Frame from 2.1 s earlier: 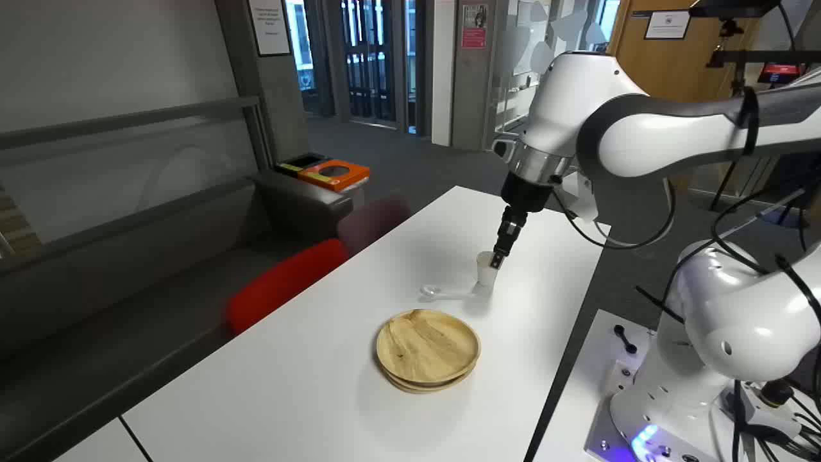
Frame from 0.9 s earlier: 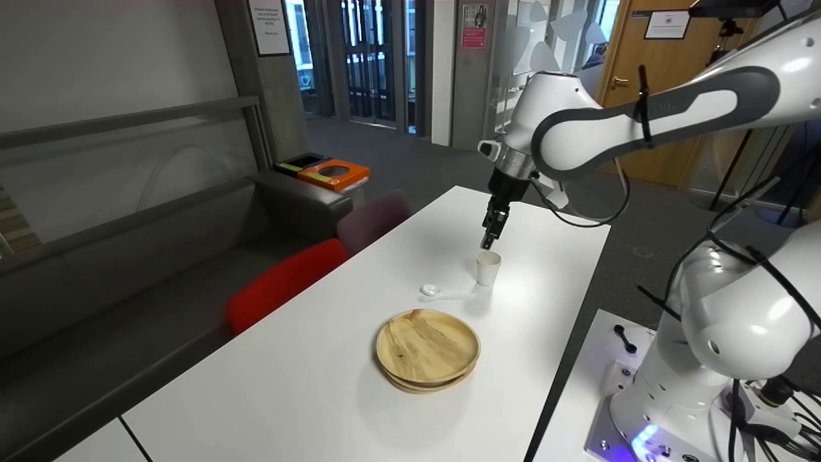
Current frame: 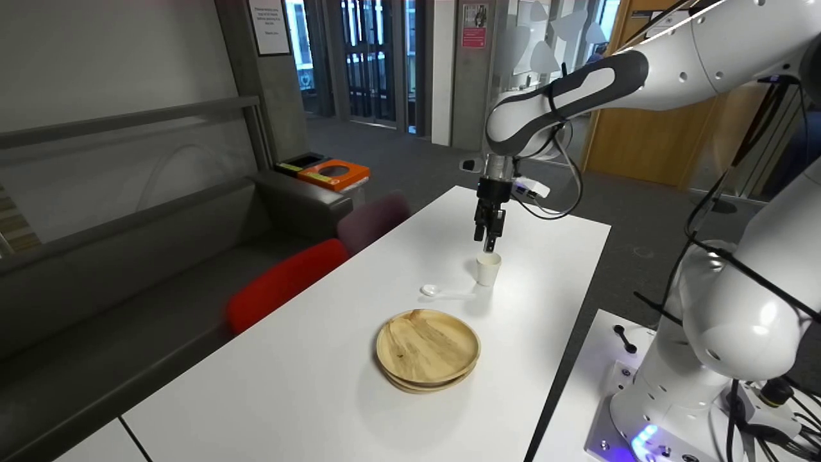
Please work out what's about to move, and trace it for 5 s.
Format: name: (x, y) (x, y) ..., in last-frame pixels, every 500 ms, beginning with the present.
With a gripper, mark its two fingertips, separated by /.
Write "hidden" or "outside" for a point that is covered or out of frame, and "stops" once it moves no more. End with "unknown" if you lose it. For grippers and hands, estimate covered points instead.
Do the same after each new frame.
gripper: (478, 241)/(487, 253) (467, 249)/(473, 262) (446, 266)/(446, 281) (450, 263)/(448, 281) (459, 274)/(456, 289) (457, 279)/(454, 294) (454, 283)/(451, 299) (452, 289)/(451, 296) (450, 289)/(450, 291) (451, 284)/(449, 294) (451, 279)/(448, 295)

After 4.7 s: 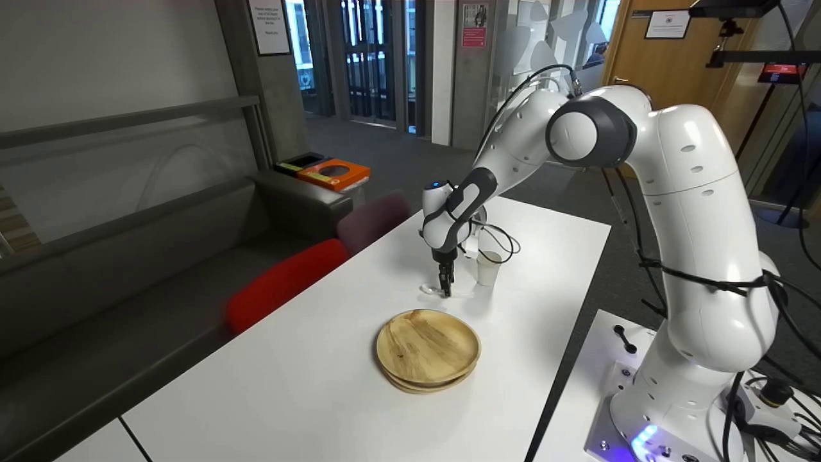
gripper: (451, 282)/(449, 295) (451, 279)/(448, 295) (451, 281)/(447, 298) (449, 286)/(446, 295) (447, 288)/(446, 292) (441, 288)/(441, 290) (436, 283)/(436, 284) (436, 282)/(435, 284) (435, 284)/(434, 286) (438, 285)/(437, 286) (446, 281)/(444, 282)

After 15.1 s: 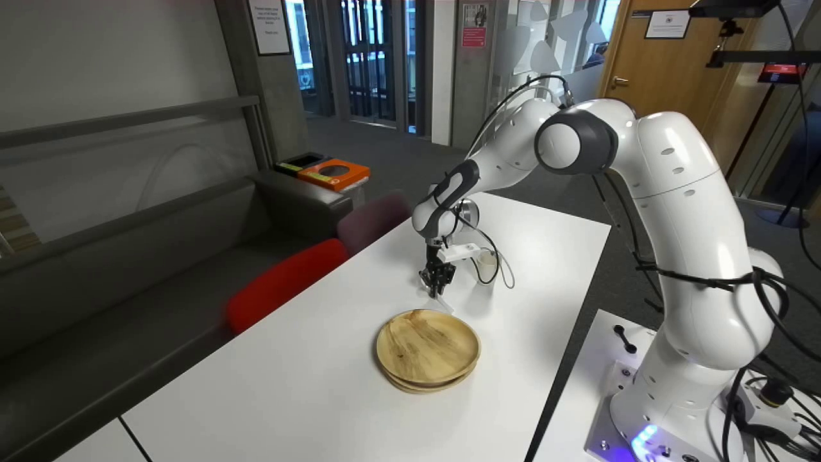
white plastic spoon: (435, 295) (433, 295) (428, 289) (426, 280) (431, 298) (438, 313) (432, 328) (427, 337) stops
gripper: (440, 296)/(435, 297) (437, 295)/(435, 296) (431, 289)/(428, 290) (430, 282)/(428, 283) (435, 298)/(433, 300) (444, 317)/(443, 319) (433, 325)/(432, 327) (429, 343)/(427, 345) (430, 340)/(424, 346) (432, 325)/(418, 339) (434, 262)/(418, 272)

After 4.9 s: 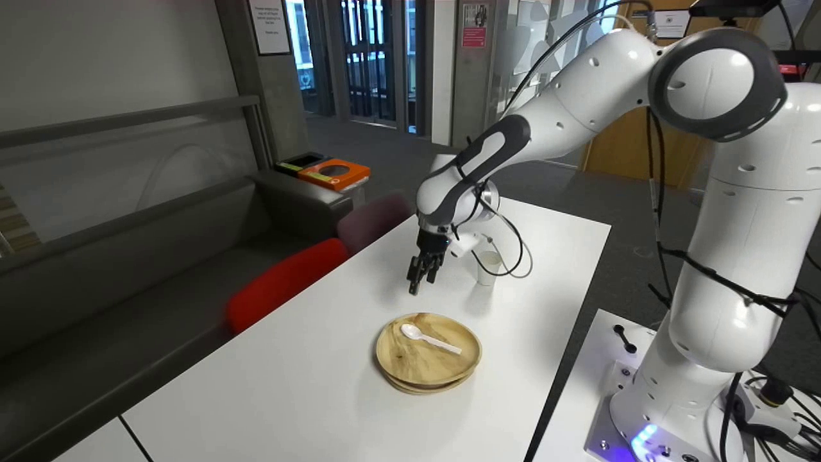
white cup: (488, 268) (488, 268) (488, 268) (488, 268) (488, 268) (488, 268) (486, 268) (484, 268) (479, 268) (471, 268) (463, 268)
gripper: (430, 282)/(414, 294) (459, 225)/(443, 231) (462, 242)/(444, 249) (458, 245)/(439, 253) (468, 246)/(449, 253) (486, 248)/(466, 255) (488, 260)/(466, 267) (480, 268)/(470, 272) (472, 267)/(471, 268) (462, 272)/(461, 273) (457, 275)/(456, 275)

